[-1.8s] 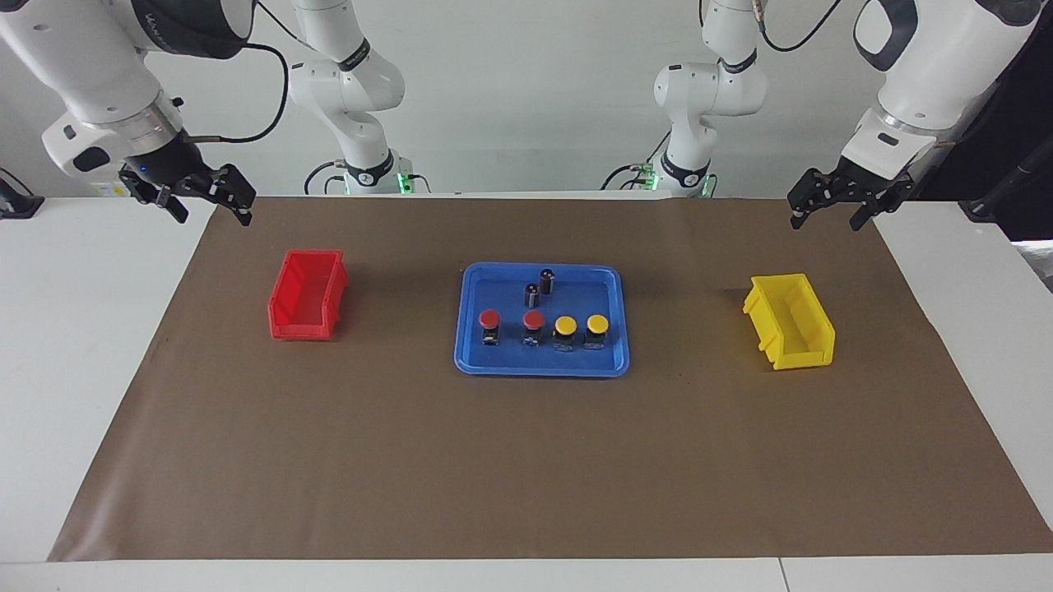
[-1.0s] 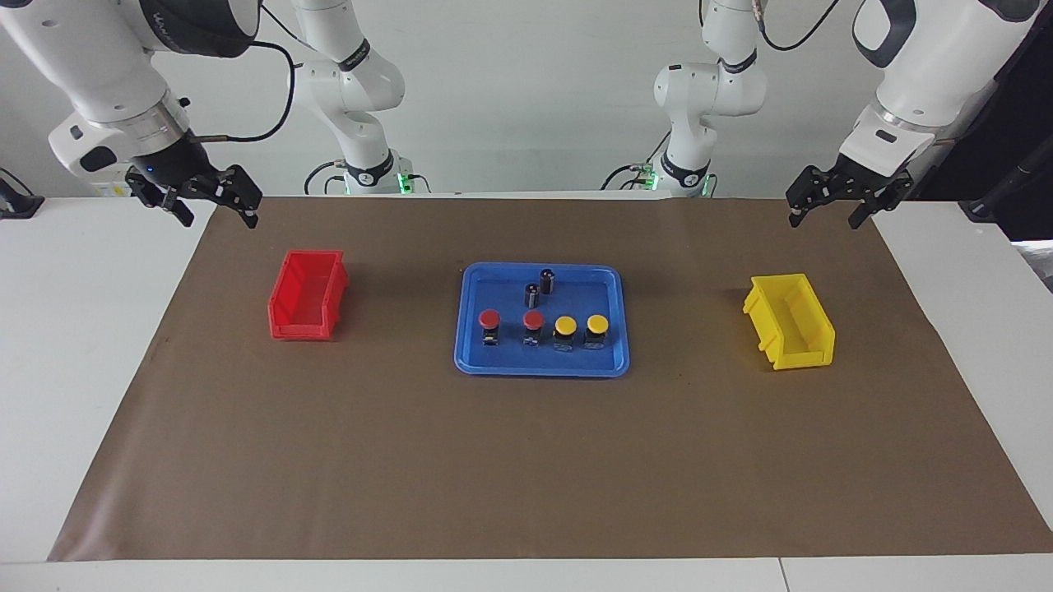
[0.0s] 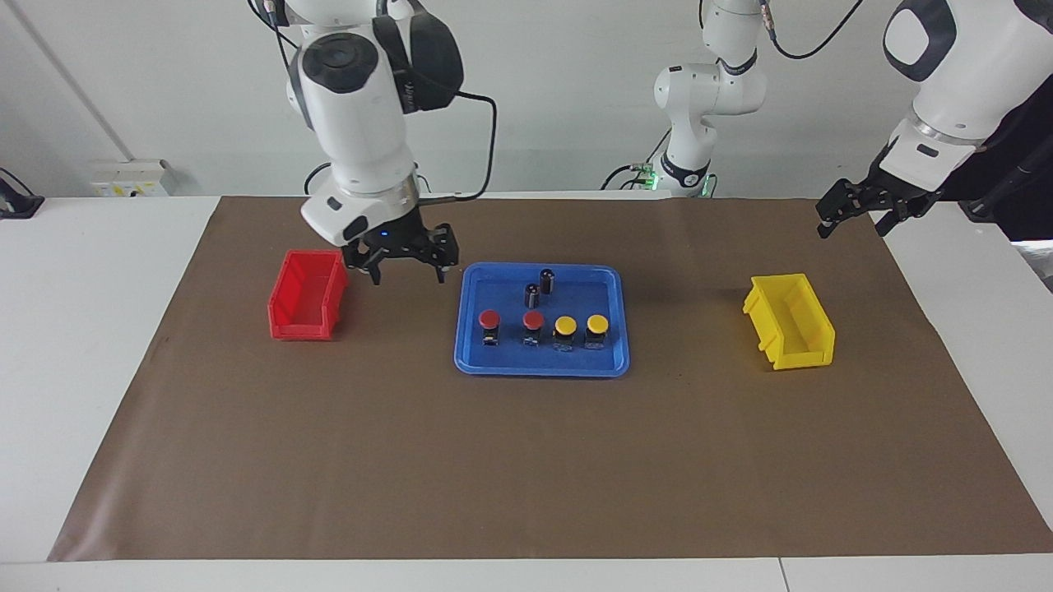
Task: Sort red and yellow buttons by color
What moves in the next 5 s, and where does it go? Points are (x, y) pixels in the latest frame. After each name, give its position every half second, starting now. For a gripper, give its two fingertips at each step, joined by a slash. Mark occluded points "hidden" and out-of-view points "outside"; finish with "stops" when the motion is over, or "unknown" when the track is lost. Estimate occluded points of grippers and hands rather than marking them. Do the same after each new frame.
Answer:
red push button: (489, 327) (489, 327) (489, 327) (489, 327) (489, 327) (486, 327) (481, 326) (365, 284) (311, 266) (305, 271) (310, 276)
robot's left gripper: (826, 234)/(880, 231) (836, 232)/(887, 228) (833, 235)/(885, 232) (831, 237)/(882, 234) (830, 237)/(882, 234) (830, 238)/(882, 235) (822, 239)/(875, 237) (748, 256)/(799, 253) (602, 293)/(648, 291) (579, 318)/(617, 317) (582, 322)/(613, 321)
robot's right gripper: (397, 285)/(455, 284) (455, 307)/(503, 304) (456, 320)/(499, 317) (464, 332)/(505, 328) (471, 326)/(508, 322) (476, 328)/(504, 325) (474, 330)/(494, 327) (363, 288)/(386, 284) (297, 264)/(318, 261) (290, 270)/(310, 267) (300, 279)/(320, 276)

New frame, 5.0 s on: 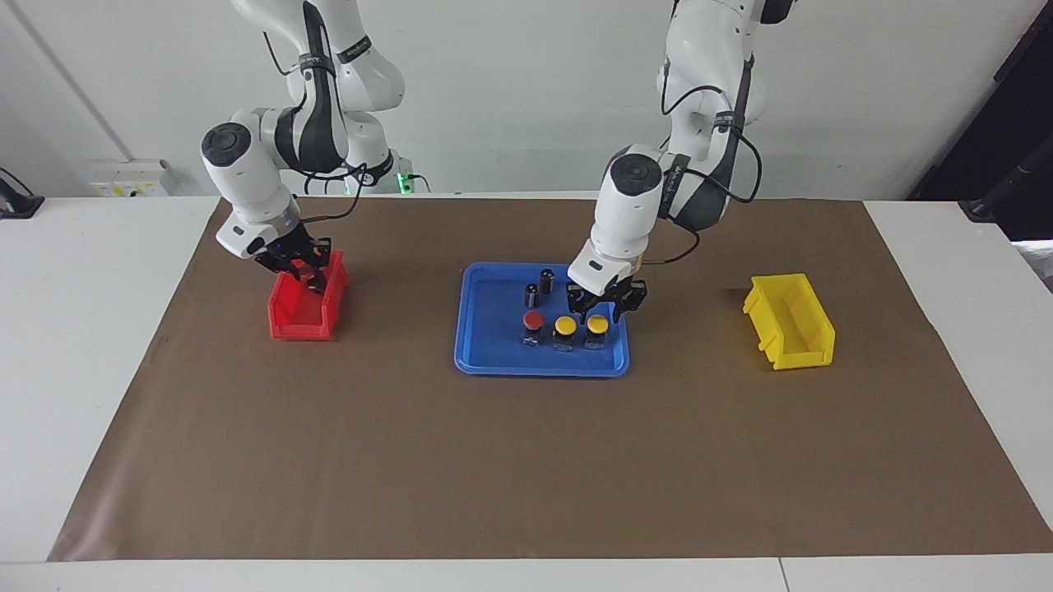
yellow push button: (596, 331) (599, 330) (678, 309) (757, 289) (808, 290) (801, 302) (788, 303) stops
robot's left gripper: (582, 322)/(613, 320) (582, 327)/(608, 326) (593, 314)/(613, 312) (729, 264)/(752, 263) (805, 282)/(826, 280) (799, 297)/(819, 294) (782, 300)/(800, 297) (776, 296)/(794, 293) (773, 298)/(795, 295) (775, 297)/(817, 292) (775, 266)/(824, 264)
robot's right gripper: (300, 279)/(319, 276) (304, 280)/(323, 277) (293, 279)/(323, 274) (270, 271)/(302, 266) (364, 279)/(400, 276) (491, 327)/(525, 326) (514, 327)/(546, 326) (519, 326)/(549, 325) (515, 325)/(545, 324) (520, 324)/(549, 322) (524, 324)/(544, 323)

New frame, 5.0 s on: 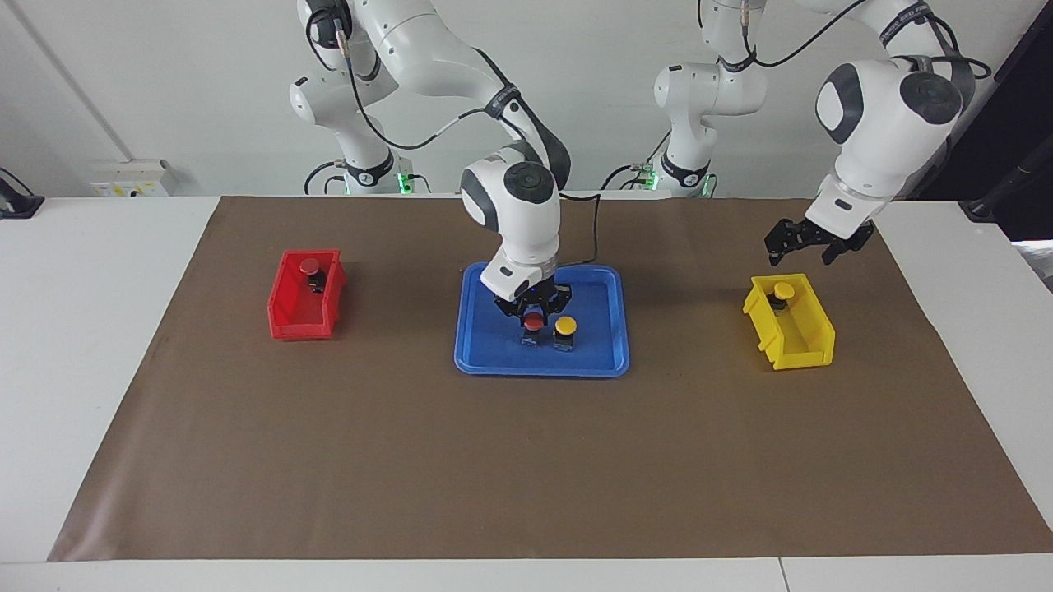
red push button: (533, 327) (477, 313) (335, 279) (295, 278) (298, 286) (301, 294) (306, 300) stops
yellow push button: (564, 332) (564, 332) (564, 332) (564, 332) (564, 332) (564, 332) (564, 332) (564, 332) (564, 332) (587, 317) (722, 296)
robot's left gripper: (775, 263)/(825, 261) (769, 226)/(822, 227) (785, 205)/(841, 206) (732, 226)/(787, 227) (598, 290)/(648, 286) (545, 328)/(591, 323) (546, 338)/(580, 334) (549, 335)/(579, 331) (556, 334)/(575, 331) (572, 321)/(591, 317) (720, 287)/(741, 286)
robot's right gripper: (524, 324)/(543, 323) (468, 305)/(490, 303) (321, 272)/(344, 268) (281, 273)/(302, 268) (285, 283)/(305, 278) (291, 292)/(310, 287) (293, 297)/(313, 293) (295, 298)/(315, 294) (290, 299)/(319, 292) (283, 297)/(313, 289) (260, 276)/(301, 266)

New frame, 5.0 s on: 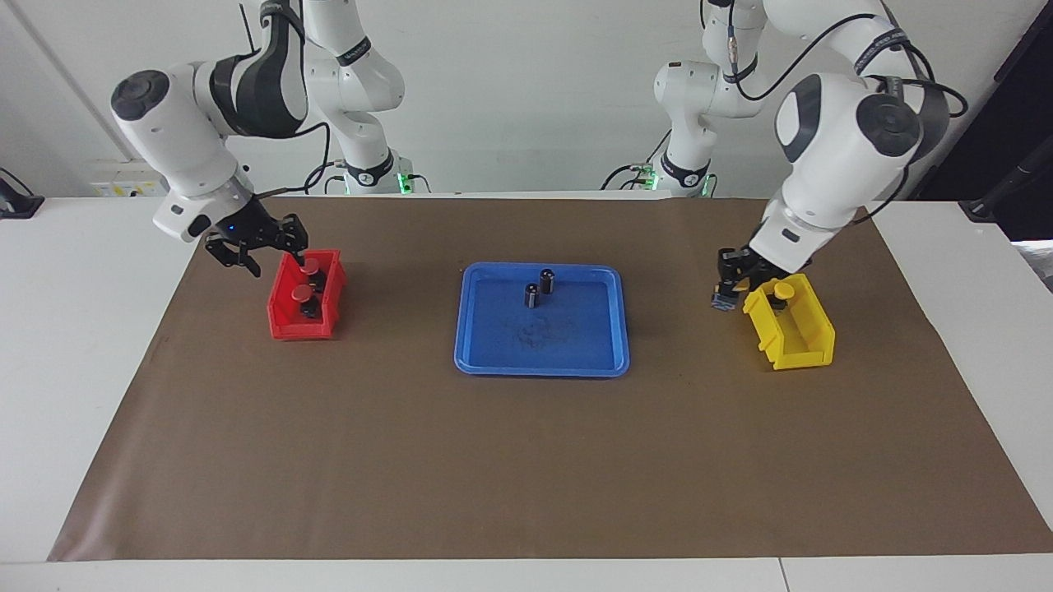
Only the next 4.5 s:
yellow push button: (730, 294) (809, 306) (806, 317) (798, 324) stops
robot's left gripper: (729, 288)/(751, 287) (811, 298)/(832, 295) (809, 317)/(826, 309) (799, 322)/(815, 315) (795, 327)/(810, 320) (794, 328)/(812, 321) (799, 329)/(819, 320) (800, 317)/(841, 301) (814, 253)/(870, 250) (825, 218)/(883, 218)
robot's right gripper: (259, 272)/(300, 263) (200, 211)/(261, 205) (185, 213)/(247, 213) (183, 217)/(244, 217) (183, 216)/(244, 216) (192, 215)/(253, 215) stops

